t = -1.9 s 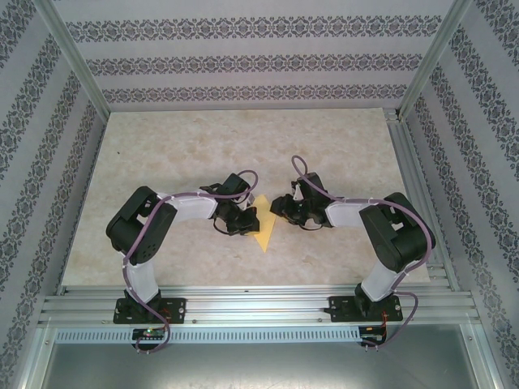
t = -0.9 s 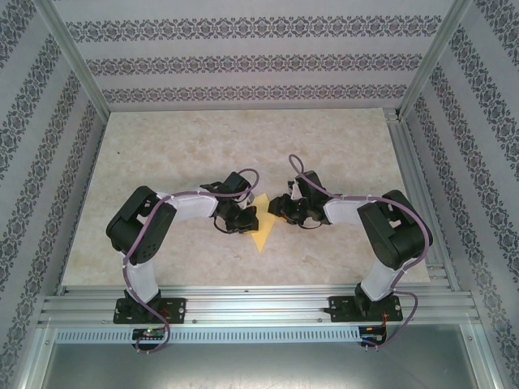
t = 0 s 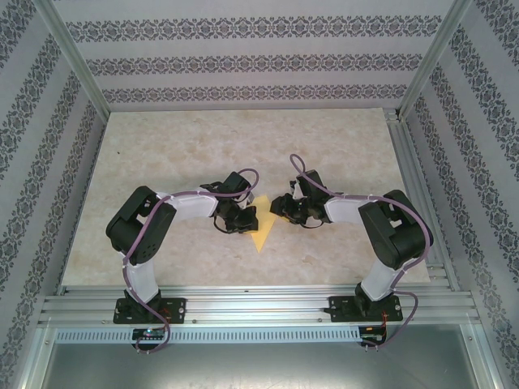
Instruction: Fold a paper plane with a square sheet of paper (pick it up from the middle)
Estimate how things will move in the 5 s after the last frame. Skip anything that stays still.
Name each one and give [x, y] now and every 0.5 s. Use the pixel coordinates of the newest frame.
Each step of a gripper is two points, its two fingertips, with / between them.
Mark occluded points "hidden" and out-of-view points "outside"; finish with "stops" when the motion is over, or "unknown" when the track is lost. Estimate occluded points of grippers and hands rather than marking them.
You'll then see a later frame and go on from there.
robot's left gripper: [256, 231]/[256, 231] [255, 231]/[255, 230] [254, 228]/[255, 227] [250, 229]/[251, 229] [251, 229]/[251, 229] [251, 228]/[253, 228] [249, 230]/[258, 229] [257, 235]/[268, 237] [255, 231]/[266, 234] [256, 230]/[271, 234] [261, 232]/[273, 236]
robot's right gripper: [270, 211]/[277, 216] [267, 210]/[274, 214] [268, 211]/[275, 215] [266, 220]/[273, 225] [264, 220]/[272, 225] [265, 216]/[269, 218] [266, 215]/[266, 215] [266, 216]/[267, 216] [268, 218]/[269, 218] [267, 217]/[268, 218] [265, 213]/[266, 214]

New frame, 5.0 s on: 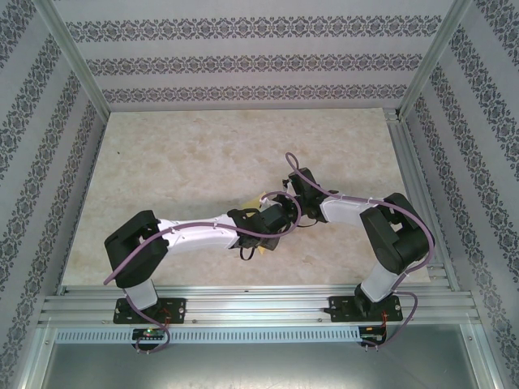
robot's left gripper: [260, 232]/[273, 236] [260, 230]/[272, 235] [258, 231]/[270, 235] [256, 233]/[268, 237] [255, 232]/[263, 234] [260, 232]/[261, 232] [256, 233]/[256, 233] [260, 225]/[261, 225] [258, 229]/[258, 229] [256, 226]/[257, 226] [254, 226]/[254, 225]
robot's right gripper: [265, 213]/[266, 214] [266, 215]/[267, 216] [265, 214]/[271, 217] [267, 206]/[269, 208] [264, 206]/[266, 207] [266, 203]/[270, 206] [283, 209]/[289, 213] [275, 222]/[279, 224] [270, 228]/[272, 229] [264, 227]/[265, 227] [261, 223]/[262, 224]

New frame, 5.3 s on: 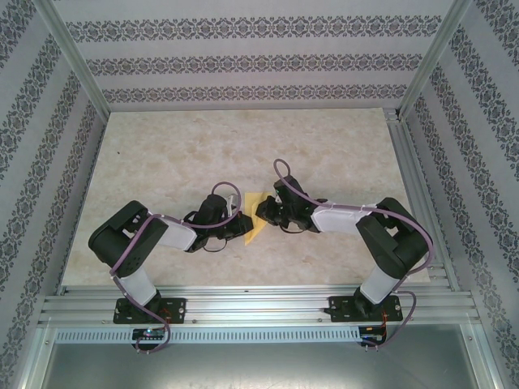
robot's left gripper: [253, 226]/[254, 225] [250, 222]/[254, 220] [252, 217]/[252, 217] [251, 220]/[251, 219] [257, 220]/[257, 219] [258, 218]/[258, 218] [259, 219]/[259, 219] [260, 217]/[260, 217] [260, 218]/[260, 217] [260, 217]/[261, 216] [259, 218]/[264, 212]
robot's right gripper: [257, 214]/[258, 215] [254, 213]/[256, 214] [256, 212]/[258, 214] [265, 221]/[271, 224] [274, 224]/[285, 225] [303, 212]/[325, 213] [277, 236]/[286, 235] [258, 229]/[266, 228] [257, 231]/[263, 230] [259, 232]/[262, 231] [262, 231]/[263, 231]

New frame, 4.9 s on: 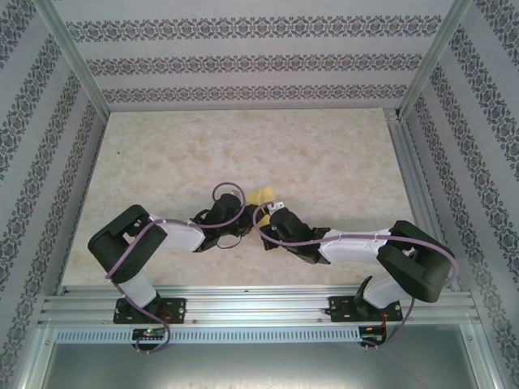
robot's left gripper: [259, 219]/[263, 214] [263, 212]/[268, 206] stops
robot's right gripper: [262, 231]/[263, 231] [264, 232]/[265, 232] [264, 232]/[265, 231] [265, 233]/[267, 231] [277, 221]/[284, 221] [272, 224]/[273, 224] [262, 229]/[267, 230] [264, 229]/[269, 230] stops

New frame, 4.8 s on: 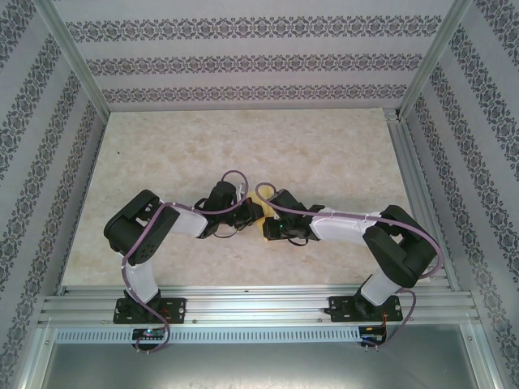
robot's left gripper: [265, 215]/[266, 214] [265, 215]/[266, 215] [263, 216]/[264, 216] [257, 217]/[257, 216] stops
robot's right gripper: [266, 232]/[269, 232] [267, 233]/[268, 233] [265, 234]/[269, 233] [269, 227]/[271, 227] [259, 228]/[260, 228] [259, 233]/[259, 233] [259, 233]/[259, 233] [259, 233]/[260, 234] [259, 228]/[259, 228] [256, 234]/[256, 234] [257, 237]/[257, 237]

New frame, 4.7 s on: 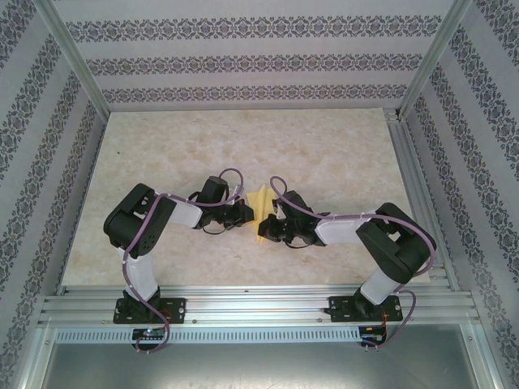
robot's right gripper: [258, 234]/[258, 234] [256, 238]/[256, 238] [261, 222]/[261, 222] [259, 220]/[259, 220] [260, 212]/[260, 212] [260, 210]/[260, 210] [260, 194]/[260, 194] [262, 198]/[262, 198] [264, 188]/[264, 188] [265, 190]/[265, 190] [267, 183]/[268, 183]

